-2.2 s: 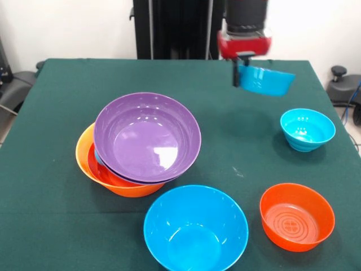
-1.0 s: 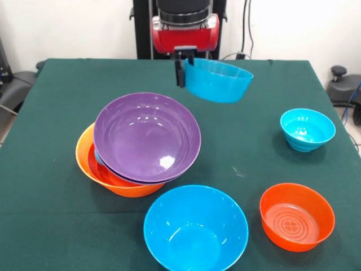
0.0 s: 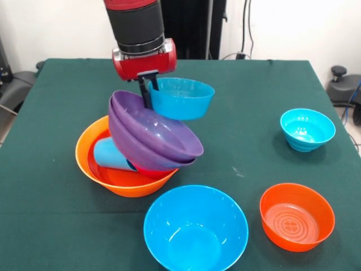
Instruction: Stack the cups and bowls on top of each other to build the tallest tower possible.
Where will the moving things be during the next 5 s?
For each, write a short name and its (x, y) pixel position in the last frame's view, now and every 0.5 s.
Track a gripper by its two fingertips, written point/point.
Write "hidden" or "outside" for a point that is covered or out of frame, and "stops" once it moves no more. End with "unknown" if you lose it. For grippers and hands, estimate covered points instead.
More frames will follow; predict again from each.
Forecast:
translucent blue bowl: (181, 98) (171, 95) (153, 67) (154, 55) (166, 65) (174, 79) (173, 81) (168, 103) (165, 118) stops
purple bowl: (156, 127) (159, 119) (159, 119) (159, 119) (159, 119) (159, 119) (159, 119) (157, 118) stops
purple bowl: (151, 135) (156, 127) (156, 126) stops
gripper: (157, 106)/(157, 106) (148, 105)/(148, 105) (128, 78)/(128, 78) (127, 63)/(127, 63) (139, 75)/(139, 75) (148, 91)/(148, 91) (149, 93)/(149, 93) (150, 94)/(139, 96) (156, 95)/(133, 101) (171, 87)/(147, 93) (223, 74)/(199, 81)

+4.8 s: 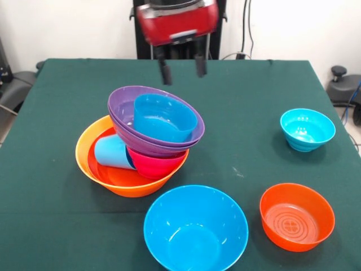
gripper: (197, 78)/(172, 84) (257, 77)/(235, 83) (263, 89)/(243, 94) (245, 96)/(225, 100) (249, 102)/(231, 104) (267, 107)/(249, 108) (278, 113)/(257, 113) (296, 119)/(273, 118) (307, 118)/(284, 118) (303, 120)/(280, 120) (298, 126)/(277, 126)

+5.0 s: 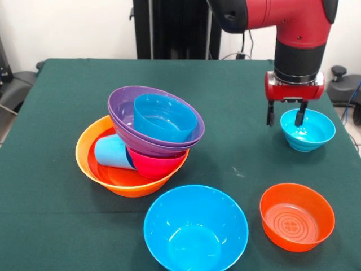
small turquoise bowl: (307, 130) (307, 130) (303, 127) (295, 120) (301, 127) (302, 133) (294, 109) (266, 80) (232, 78) (191, 82) (174, 88)
gripper: (298, 126)/(277, 126) (295, 128)/(276, 127) (289, 132)/(270, 131) (288, 137)/(269, 137) (286, 137)/(278, 137) (283, 135)/(283, 135) (273, 115)/(273, 115) (241, 83)/(241, 83) (205, 82)/(205, 82) (166, 86)/(166, 86) (152, 93)/(152, 93)

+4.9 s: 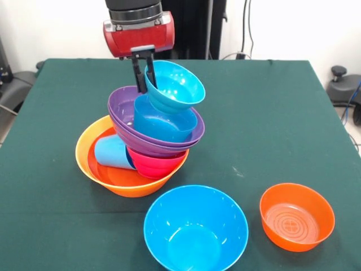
small turquoise bowl: (174, 87) (176, 93) (172, 107) stops
gripper: (151, 91)/(151, 91) (155, 98)/(155, 98) (157, 102)/(155, 102) (174, 101)/(150, 106) (185, 94)/(159, 100) (225, 111)/(198, 117) (259, 139)/(235, 146) (236, 160)/(213, 167) (220, 168)/(199, 175) (207, 175)/(186, 182) (202, 189)/(181, 196)

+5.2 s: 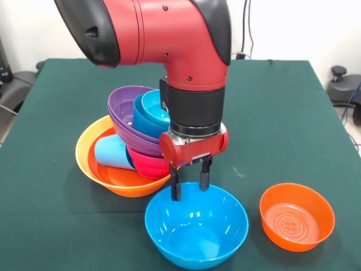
large blue bowl: (196, 225) (196, 219) (196, 216) stops
gripper: (205, 191)/(185, 198) (206, 188)/(187, 197) (204, 179)/(187, 188) (208, 173)/(191, 183) (214, 172)/(197, 182) (216, 172)/(199, 182) (221, 173)/(205, 183) (223, 174)/(208, 185) (226, 175)/(210, 186) (228, 176)/(213, 187) (226, 178)/(212, 189)

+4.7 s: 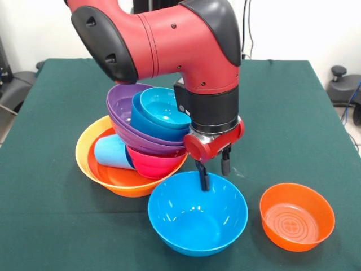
large blue bowl: (198, 213) (197, 215) (197, 216) (197, 216) (198, 217) (194, 219) (172, 204) (156, 190) (154, 184) (131, 148) (139, 111)
purple bowl: (152, 123) (152, 123) (152, 123) (152, 123) (152, 123) (151, 122) (150, 116) (146, 123) stops
pink-red bowl: (156, 157) (156, 157) (156, 157) (156, 157) (156, 157) (155, 157) (153, 152) (147, 156) (146, 157) hidden hidden
gripper: (228, 176)/(213, 187) (226, 179)/(212, 190) (226, 184)/(213, 195) (228, 188)/(215, 199) (224, 198)/(223, 198) (215, 199)/(215, 199) (204, 188)/(204, 188) (196, 174)/(196, 174) (195, 171)/(195, 171) (182, 138)/(182, 138) (180, 91)/(180, 91)

